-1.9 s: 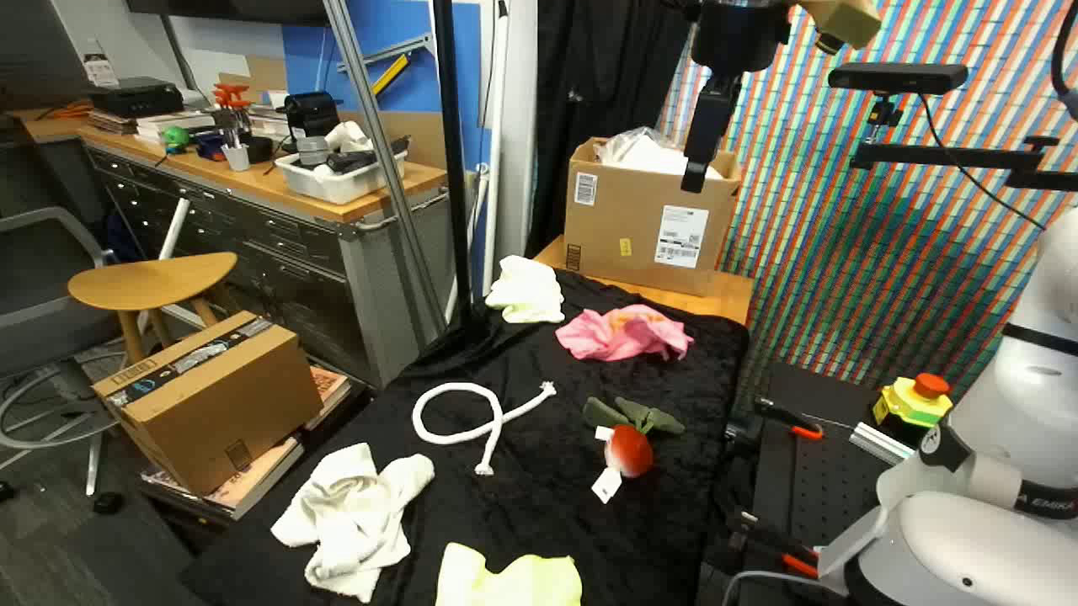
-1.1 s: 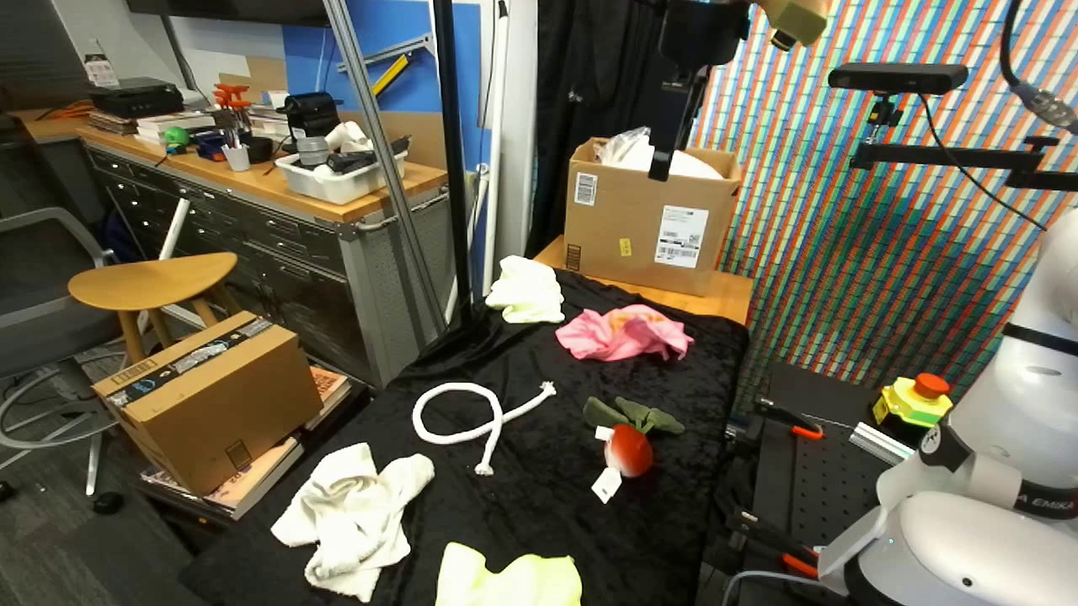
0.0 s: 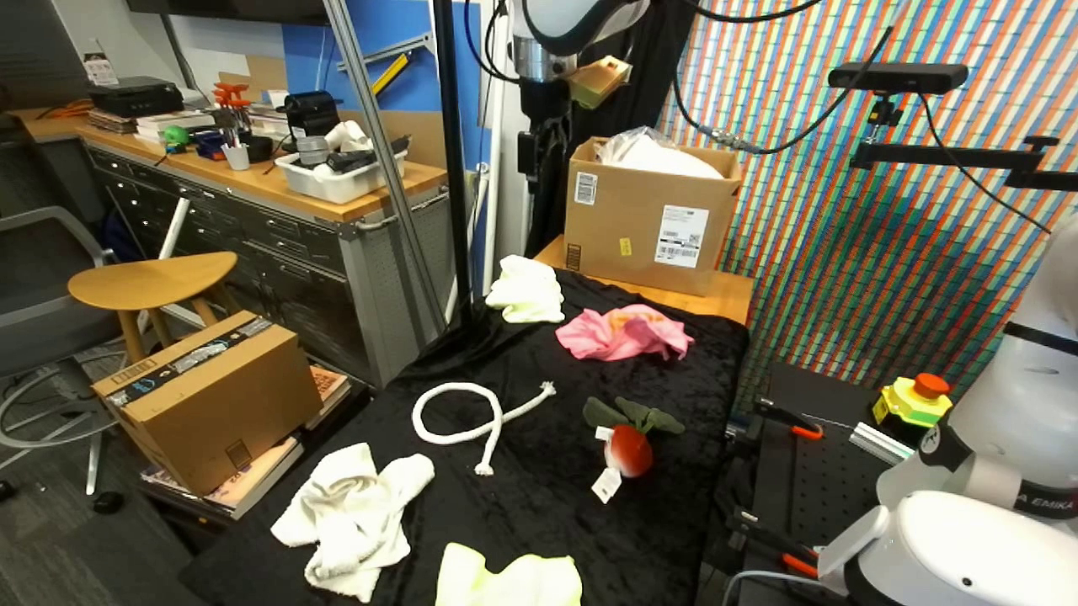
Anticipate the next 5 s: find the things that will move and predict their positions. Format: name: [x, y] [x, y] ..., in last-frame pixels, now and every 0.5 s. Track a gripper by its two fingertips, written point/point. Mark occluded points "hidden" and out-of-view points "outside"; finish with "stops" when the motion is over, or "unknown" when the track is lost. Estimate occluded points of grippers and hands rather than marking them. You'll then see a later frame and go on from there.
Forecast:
gripper: [558, 170]/[537, 193] [550, 205]/[528, 225] [563, 222]/[541, 240] [554, 237]/[529, 254] [548, 245]/[520, 260] [547, 271]/[518, 286] [555, 288]/[525, 302] [563, 296]/[533, 311] [558, 301]/[535, 314] [548, 300]/[541, 303] [538, 278]/[536, 279]

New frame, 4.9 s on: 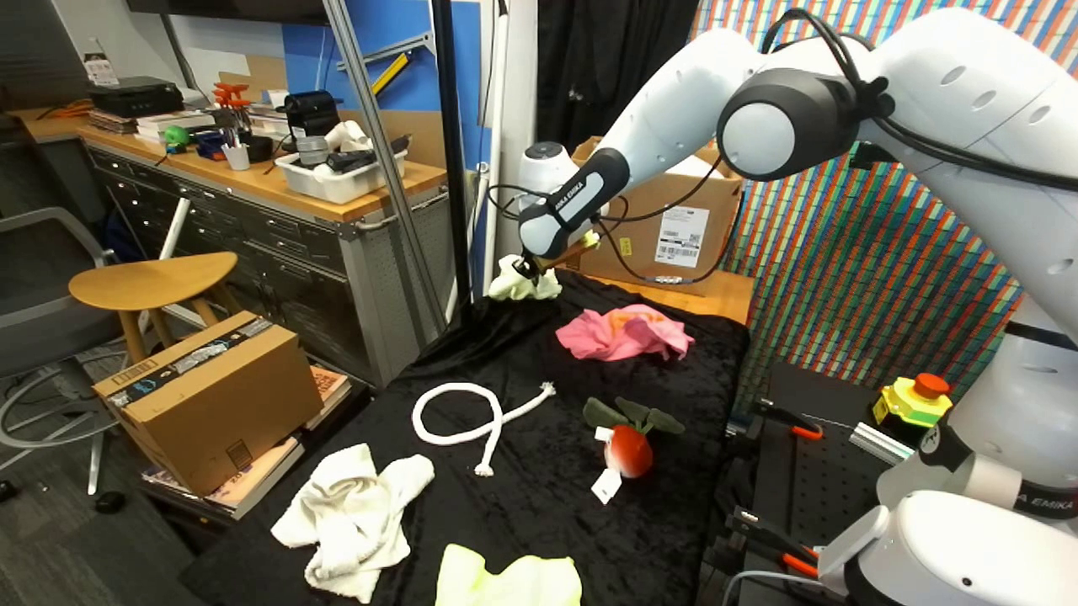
pale green cloth: [524, 278] [529, 264] [549, 253] [538, 247] [512, 279] [487, 322] [480, 376] [475, 419] stops
gripper: [539, 282]/[537, 283] [542, 251]/[540, 252] [564, 222]/[562, 223] [556, 203]/[555, 205] [526, 218]/[526, 221] [500, 262]/[499, 264] [488, 266]/[486, 275] [489, 243]/[480, 278] [463, 260]/[456, 313] [418, 314]/[411, 371] [385, 377]/[377, 435]

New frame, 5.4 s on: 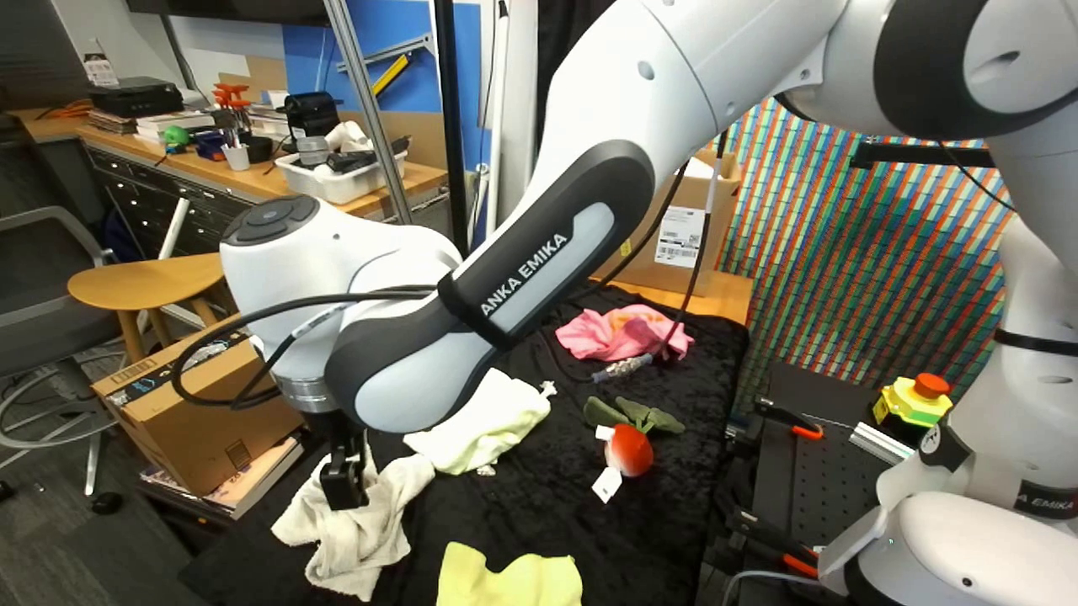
off-white towel: [352, 517] [352, 517] [352, 517] [352, 517] [352, 519] [353, 489] [354, 437] [355, 386] [390, 388] [432, 405] [475, 421]
gripper: [371, 433]/[360, 496] [352, 470]/[339, 537] [353, 474]/[339, 539] [361, 476]/[349, 534] [361, 485]/[357, 507] [368, 495]/[368, 499] [337, 445]/[336, 448] [331, 324]/[330, 327] [403, 250]/[402, 253] [465, 245]/[459, 263] [519, 238]/[499, 274]

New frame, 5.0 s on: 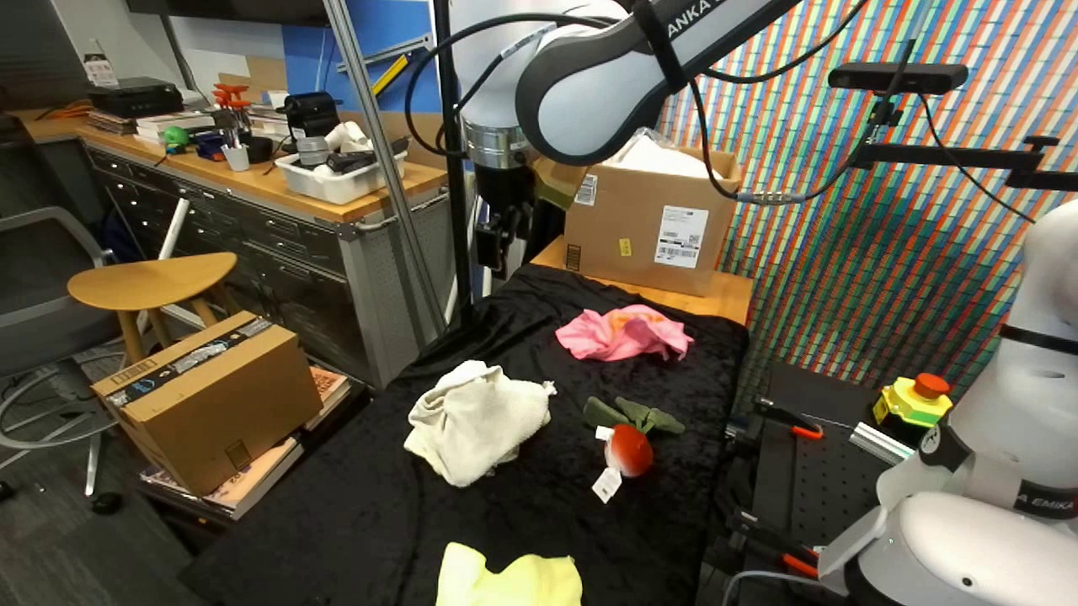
pink cloth: [623, 333] [623, 333] [623, 333] [623, 333] [623, 333] [623, 333] [624, 334] [624, 336] [622, 336] [614, 331] [584, 307]
gripper: [519, 238]/[499, 274] [593, 253]/[564, 281] [631, 297]/[599, 321] [660, 324]/[625, 345] [669, 332]/[633, 351] [666, 336]/[630, 354] [661, 342]/[630, 355] [649, 352]/[640, 355] [639, 350]/[635, 351] [607, 317]/[604, 318] [586, 251]/[583, 253]

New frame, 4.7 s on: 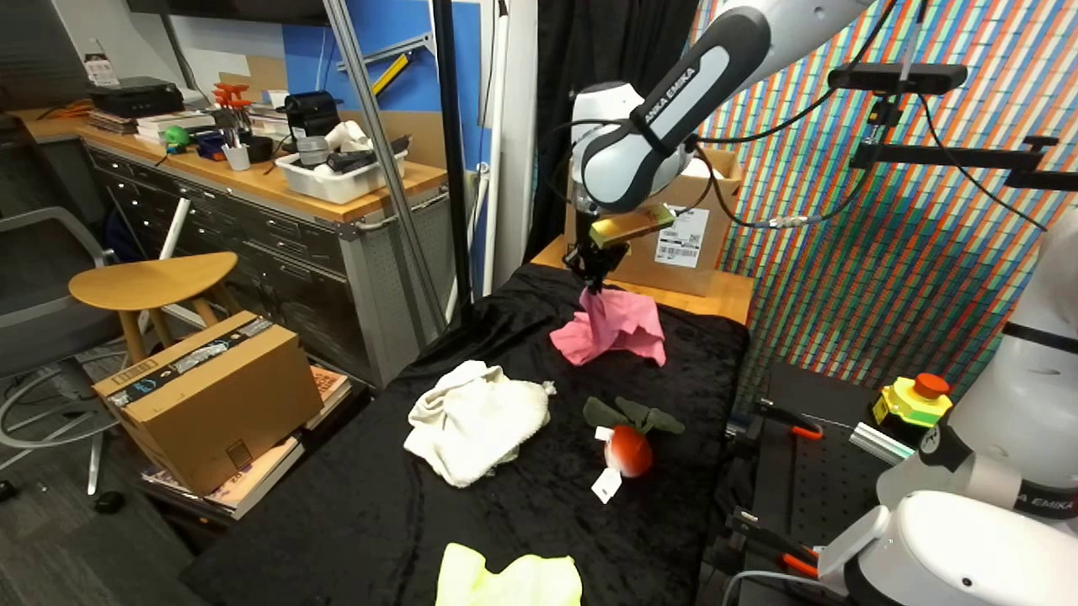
pink cloth: [610, 327] [561, 290] [520, 285] [481, 286] [461, 311] [472, 364] [487, 398] stops
gripper: [597, 290]/[594, 291] [571, 214]/[567, 215] [523, 162]/[520, 163] [478, 125]/[474, 126] [452, 148]/[448, 150] [464, 211]/[456, 217] [494, 218]/[464, 246] [544, 277]/[518, 318] [573, 319]/[553, 363] [614, 363]/[596, 406] [623, 402]/[604, 443]

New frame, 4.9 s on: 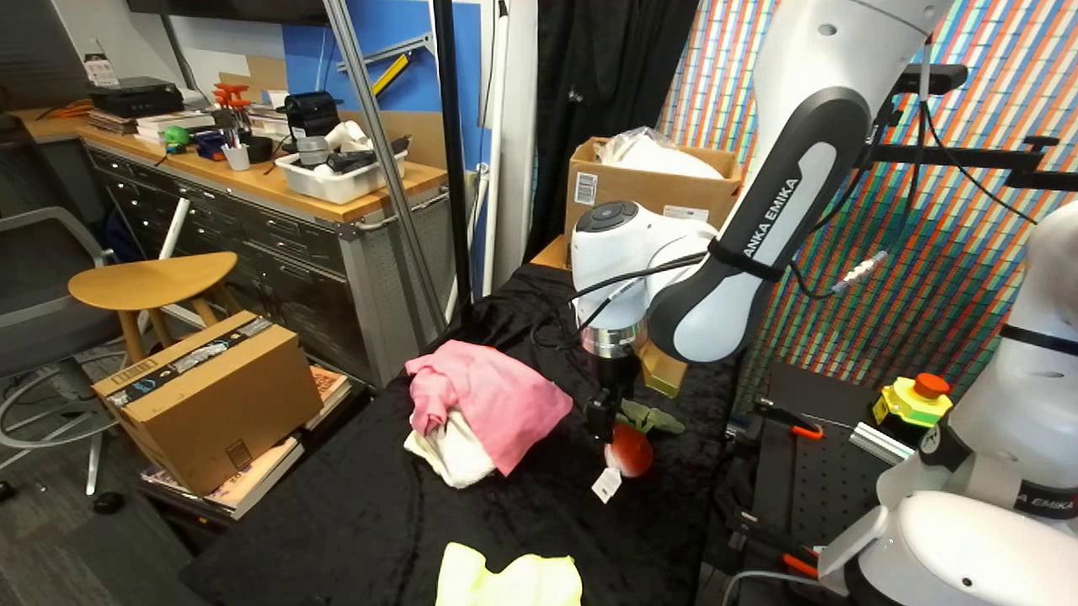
red plush radish with green leaves: [630, 438] [630, 439] [633, 438] [636, 436] [637, 438] [627, 436] [598, 429] [569, 422] [552, 418] stops
gripper: [624, 397]/[606, 438] [616, 431]/[594, 472] [627, 427]/[604, 466] [634, 420]/[614, 460] [638, 433]/[629, 458] [632, 436]/[630, 442] [605, 428]/[603, 433] [569, 419]/[566, 424] [547, 417]/[543, 421] stops

